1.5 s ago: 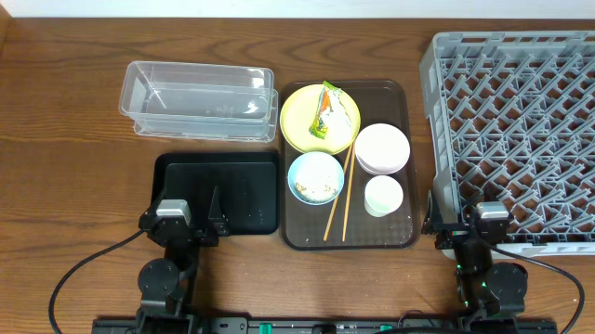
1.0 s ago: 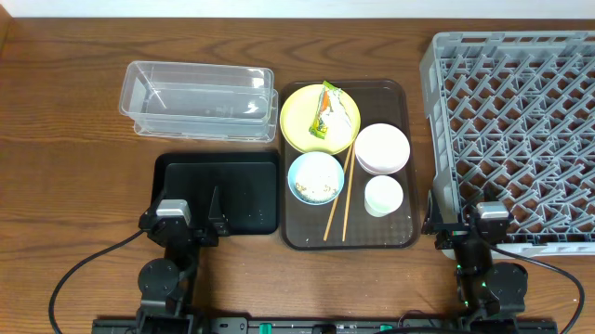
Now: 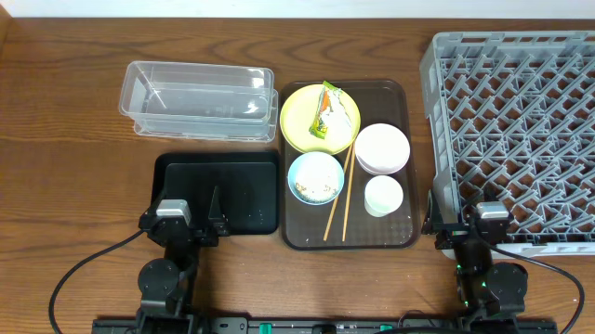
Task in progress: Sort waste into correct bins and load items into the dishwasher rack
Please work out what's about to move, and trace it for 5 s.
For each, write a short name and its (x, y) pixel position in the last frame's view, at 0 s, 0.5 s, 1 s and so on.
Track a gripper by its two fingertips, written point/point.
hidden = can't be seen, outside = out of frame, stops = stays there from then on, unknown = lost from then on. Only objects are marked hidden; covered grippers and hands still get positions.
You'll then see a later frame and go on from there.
robot's left gripper: (167, 191)/(216, 189) (167, 191)/(216, 189) (169, 192)/(216, 189) (178, 195)/(223, 190) (185, 197)/(232, 190) (196, 187)/(241, 180) (221, 117)/(266, 115) (305, 105)/(345, 108) (330, 122)/(358, 123) (339, 130)/(345, 130) (311, 98)/(312, 98)
robot's right gripper: (431, 191)/(482, 189) (431, 191)/(482, 189) (434, 190)/(485, 190) (444, 186)/(497, 189) (443, 185)/(497, 186) (437, 180)/(490, 180) (436, 180)/(489, 180) (435, 181)/(487, 180) stops

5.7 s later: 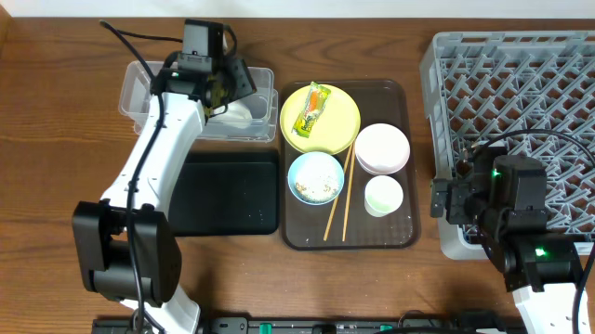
green snack wrapper: (311, 109) hidden hidden hidden hidden (226, 103) (208, 109) stops
light blue bowl: (316, 178) (316, 178) (316, 178) (316, 178) (316, 178) (316, 178) (316, 178) (316, 178) (316, 178) (315, 177) (303, 172)
rice leftovers: (316, 182) (316, 182) (316, 182) (316, 182) (316, 182) (316, 182) (316, 182) (316, 182) (316, 182) (315, 180) (303, 176)
robot's left gripper: (231, 86)/(252, 78) (301, 100)/(324, 112) (297, 120)/(317, 131) (306, 116)/(307, 116) (235, 88)/(241, 84) (225, 96)/(245, 78) (301, 132)/(327, 128) (333, 174)/(352, 178) (338, 176)/(349, 178) (339, 180)/(341, 180) (337, 177)/(338, 177)

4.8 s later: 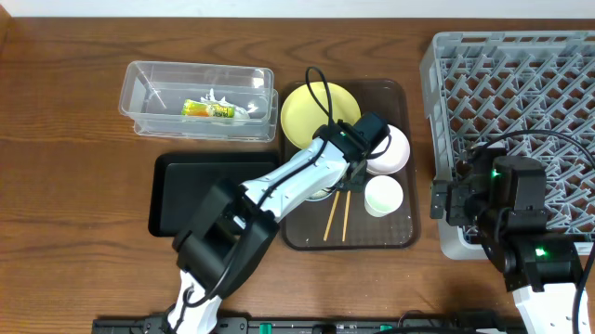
light blue bowl: (313, 174) (286, 168) (249, 174) (238, 182) (237, 177) (236, 173) (235, 168) (233, 165) (248, 164) (298, 165) (313, 169)
rice leftovers: (313, 178) (286, 173) (243, 180) (223, 195) (221, 201) (223, 200) stops
robot's left gripper: (338, 180)/(339, 180) (311, 166)/(312, 166) (260, 167)/(261, 167) (234, 169)/(234, 169) (227, 154)/(227, 153) (227, 153)/(226, 152) (224, 145)/(224, 144) (225, 149)/(223, 141) (238, 147)/(238, 146) (311, 165)/(312, 165) (332, 178)/(333, 179)

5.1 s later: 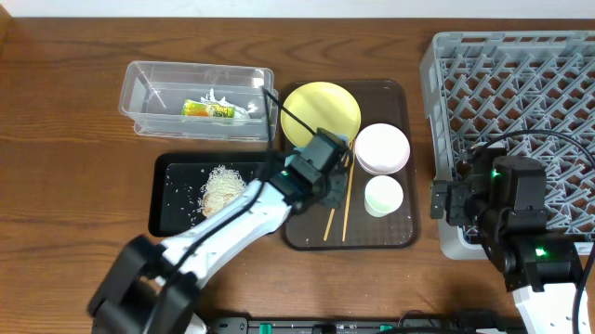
white cup: (383, 196) (383, 196) (383, 196) (377, 198) (359, 168) (345, 135) (360, 156) (361, 155) (406, 149) (487, 177) (533, 201)
robot's left gripper: (332, 183)/(333, 184) (325, 179)/(346, 187) (351, 175)/(372, 185) (358, 194)/(360, 195) (336, 143)/(337, 143) (337, 145)/(337, 145) (348, 159)/(349, 158) (349, 161)/(353, 158) (285, 165)/(305, 162) (234, 151)/(261, 149) (231, 154)/(259, 152)
robot's right gripper: (432, 184)/(483, 184) (432, 184)/(483, 184) (432, 184)/(483, 184) (432, 184)/(483, 184) (422, 168)/(472, 164) (363, 195)/(378, 156) (364, 176)/(372, 133) (365, 170)/(370, 144) (393, 163)/(413, 152) (506, 161)/(537, 170) (531, 190)/(559, 204)

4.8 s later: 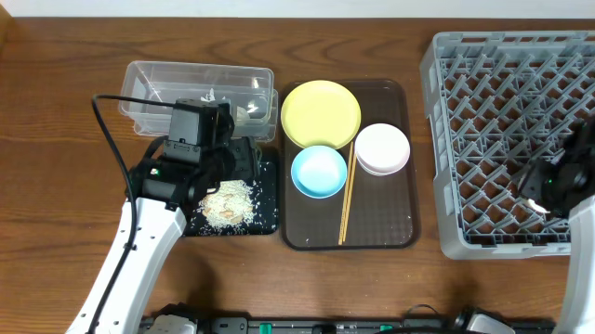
white cup: (541, 199) (521, 204) (526, 195) (526, 195) (526, 195) hidden hidden (526, 195) stops
pale pink bowl: (382, 148) (382, 148) (382, 148) (382, 148) (380, 151) (405, 107) (464, 50) (507, 25) (482, 56) (459, 90) (459, 91)
robot's left gripper: (231, 154)/(259, 152) (231, 155)/(259, 152) (210, 172)/(239, 168) (198, 176)/(228, 169) stops
robot's right gripper: (532, 187)/(561, 201) (510, 183)/(557, 209) (500, 126)/(533, 140) (401, 129)/(423, 126) (404, 153)/(404, 153) (430, 118)/(430, 118) (514, 34)/(514, 34) (523, 36)/(523, 36) (497, 60)/(497, 60) (437, 99)/(472, 87) (338, 139)/(363, 132)

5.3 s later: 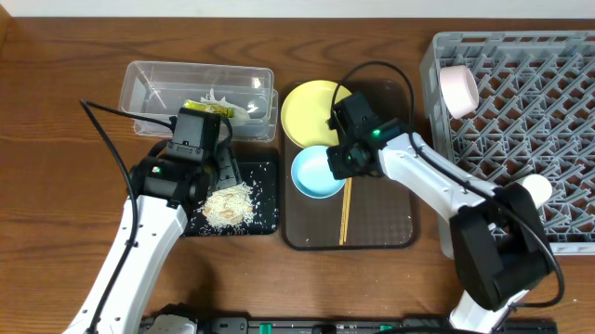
light blue bowl: (319, 172) (362, 113) (502, 30) (564, 56) (545, 77) (512, 91) (506, 91) stops
yellow plate: (321, 115) (324, 109) (324, 109) (324, 109) (324, 109) (324, 109) (323, 110) (323, 113) (340, 110) (430, 85) (497, 128)
robot's right gripper: (336, 166)/(344, 164) (399, 95)/(399, 95) (555, 25)/(555, 25) (578, 50)/(578, 50) (553, 70)/(553, 70) (490, 84)/(516, 80) (394, 71)/(422, 69) (351, 115)/(367, 114) (371, 100)/(371, 100) (490, 74)/(490, 74) (570, 114)/(570, 114)

